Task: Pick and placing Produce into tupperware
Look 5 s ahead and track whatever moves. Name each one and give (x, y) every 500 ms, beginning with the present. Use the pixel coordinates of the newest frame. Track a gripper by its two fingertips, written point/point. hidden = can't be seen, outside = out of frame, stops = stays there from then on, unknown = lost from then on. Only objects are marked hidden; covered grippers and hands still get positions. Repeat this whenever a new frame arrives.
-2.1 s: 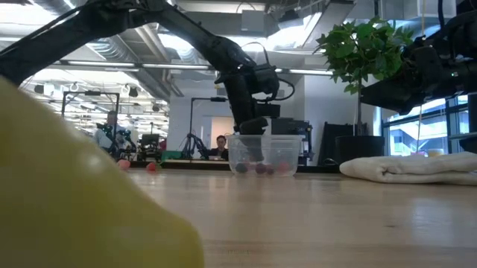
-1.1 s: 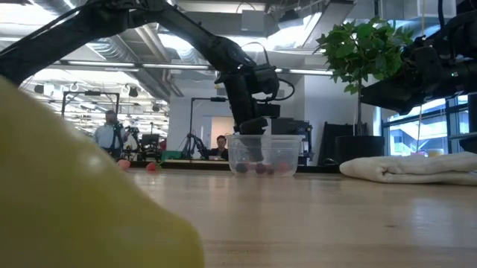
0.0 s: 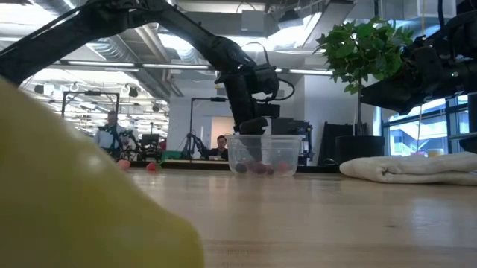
robot's left gripper: (257, 158)/(258, 160) (261, 129)/(263, 129) (228, 81)/(230, 79) (205, 77)/(208, 72) (188, 85)/(193, 80) (173, 117)/(177, 117) (164, 131)/(169, 131) (166, 142)/(167, 144) (166, 145)/(167, 147) (169, 156)/(169, 159) (163, 158)/(165, 163)

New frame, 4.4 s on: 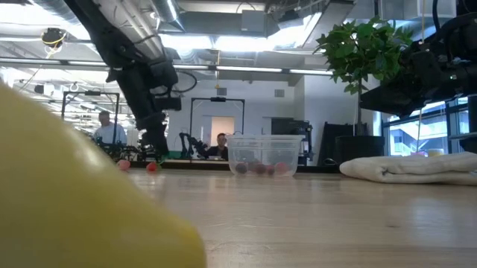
red strawberry: (153, 167) (153, 167) (153, 167) (153, 167) (153, 167) (153, 167) (153, 167) (153, 167) (152, 167) (150, 167) (170, 149)
robot's left gripper: (168, 153)/(169, 156) (163, 158)/(164, 163) (164, 158)/(165, 163) (166, 158)/(166, 162) (167, 158)/(166, 163) (169, 159)/(168, 162) (166, 160)/(166, 163) (166, 159)/(166, 162) (167, 160)/(166, 161) (167, 160)/(167, 160) (173, 147)/(173, 147)

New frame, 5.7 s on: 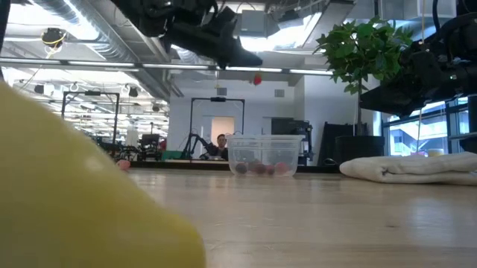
red strawberry: (257, 80) (270, 113) (268, 143) (262, 154) (260, 156) (260, 157) (261, 159) (262, 165) stops
robot's left gripper: (263, 63)/(263, 63) (274, 100)/(274, 100) (274, 130)/(274, 130) (268, 143)/(268, 143) (267, 143)/(267, 143) (268, 142)/(268, 142) (269, 139)/(270, 140) (274, 126)/(274, 126) (267, 76)/(269, 75) (209, 55)/(217, 56) (164, 88)/(175, 90)

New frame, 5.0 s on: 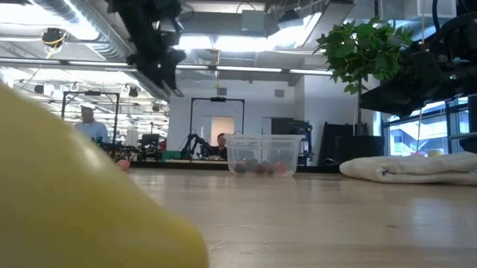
small pink fruit: (124, 165) (124, 165) (124, 165) (124, 165) (123, 165) (123, 165) (122, 165) (128, 163) (156, 154) (233, 99) (255, 76)
robot's left gripper: (164, 88)/(175, 90) (140, 126)/(152, 128) (128, 145)/(140, 149) (117, 159)/(129, 164) (119, 164)/(130, 168) (121, 165)/(126, 167) (121, 165)/(126, 167) (121, 165)/(126, 167) (146, 162)/(150, 161) (243, 98)/(244, 93) (258, 79)/(261, 75)

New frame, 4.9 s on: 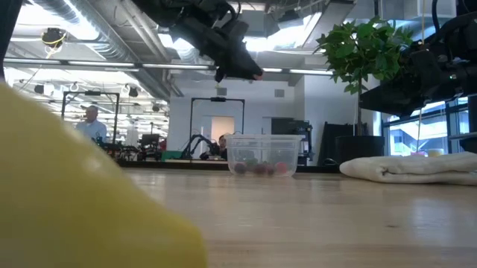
small pink fruit: (256, 74) (251, 83) (251, 113) (251, 137) (250, 140) (250, 140) (251, 149) (252, 165) stops
robot's left gripper: (259, 78)/(261, 75) (252, 86)/(254, 83) (254, 116)/(257, 114) (250, 142)/(252, 142) (249, 144)/(252, 143) (249, 144)/(252, 143) (248, 144)/(253, 143) (240, 126)/(243, 124) (225, 62)/(226, 61) (204, 54)/(204, 53) (190, 71)/(191, 71)

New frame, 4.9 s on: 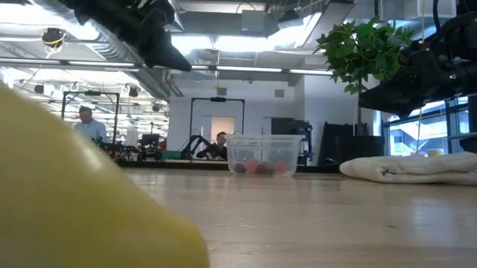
robot's left gripper: (191, 69)/(192, 68) (189, 69)/(188, 68) (183, 72)/(182, 70) (170, 89)/(160, 84) (167, 88)/(158, 80) (153, 124)/(133, 118) (115, 137)/(71, 131) (103, 175)/(47, 179) (87, 186)/(44, 189) (77, 195)/(53, 198) (80, 164)/(58, 157)

